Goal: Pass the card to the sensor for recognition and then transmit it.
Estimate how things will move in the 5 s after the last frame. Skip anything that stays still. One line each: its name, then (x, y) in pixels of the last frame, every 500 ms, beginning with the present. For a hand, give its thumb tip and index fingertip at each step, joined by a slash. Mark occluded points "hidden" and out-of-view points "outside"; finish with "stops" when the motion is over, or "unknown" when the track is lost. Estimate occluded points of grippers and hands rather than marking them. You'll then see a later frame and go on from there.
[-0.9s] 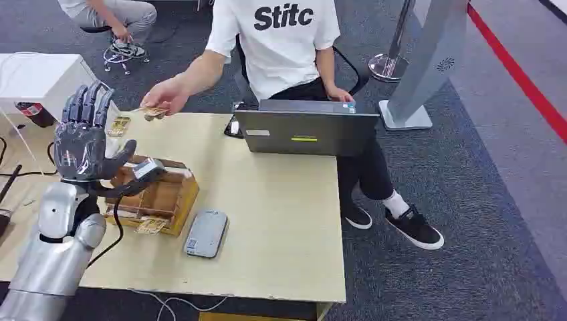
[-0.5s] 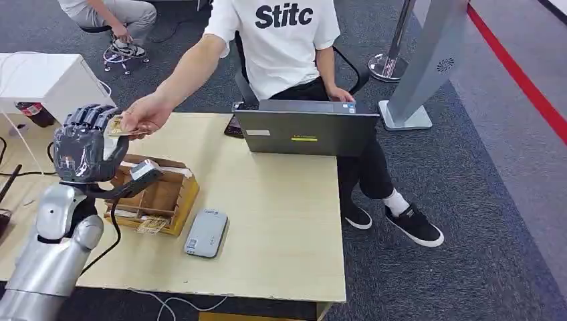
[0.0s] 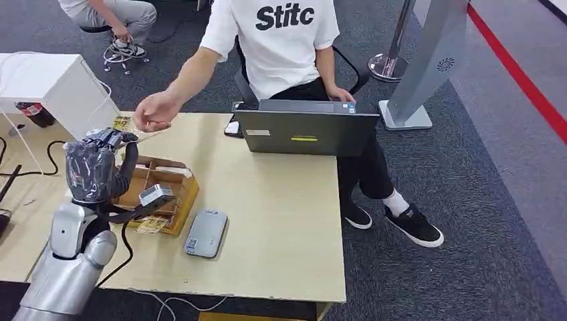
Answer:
yellow printed card: (142, 137) (169, 173) (197, 209) (210, 216) (189, 169) (170, 134) (183, 138) (194, 143) (198, 146) stops
five-fingered robot hand: (132, 144)/(136, 137) (163, 178)/(167, 169) (193, 213)/(198, 202) (209, 219)/(213, 208) (186, 172)/(191, 163) (171, 158)/(175, 141) (199, 215)/(204, 176) (206, 258)/(218, 215) (180, 262)/(195, 225) (159, 254)/(167, 215) (150, 242)/(154, 208)
human hand on the left: (139, 124)/(144, 129) (152, 126)/(152, 129) (165, 128)/(160, 129) (174, 126)/(166, 126) (169, 124)/(168, 130) (164, 130)/(171, 142) (179, 133)/(176, 141) (191, 137)/(184, 144) stops

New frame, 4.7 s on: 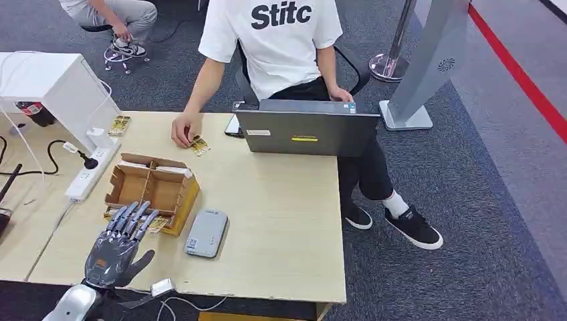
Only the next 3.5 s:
yellow printed card: (155, 224) (151, 215) (148, 207) (144, 198) (131, 152) (133, 118) (188, 129) (190, 137)
five-fingered robot hand: (152, 252)/(158, 212) (148, 236)/(152, 206) (145, 219)/(147, 200) (142, 203)/(142, 194) (127, 157)/(128, 148) (116, 130)/(107, 115) (123, 170)/(67, 129) outside
human hand on the left: (191, 139)/(187, 145) (191, 139)/(187, 145) (191, 139)/(187, 145) (190, 139)/(187, 145) (165, 137)/(148, 128) (153, 132)/(130, 116) (186, 121)/(180, 125) (187, 130)/(179, 134)

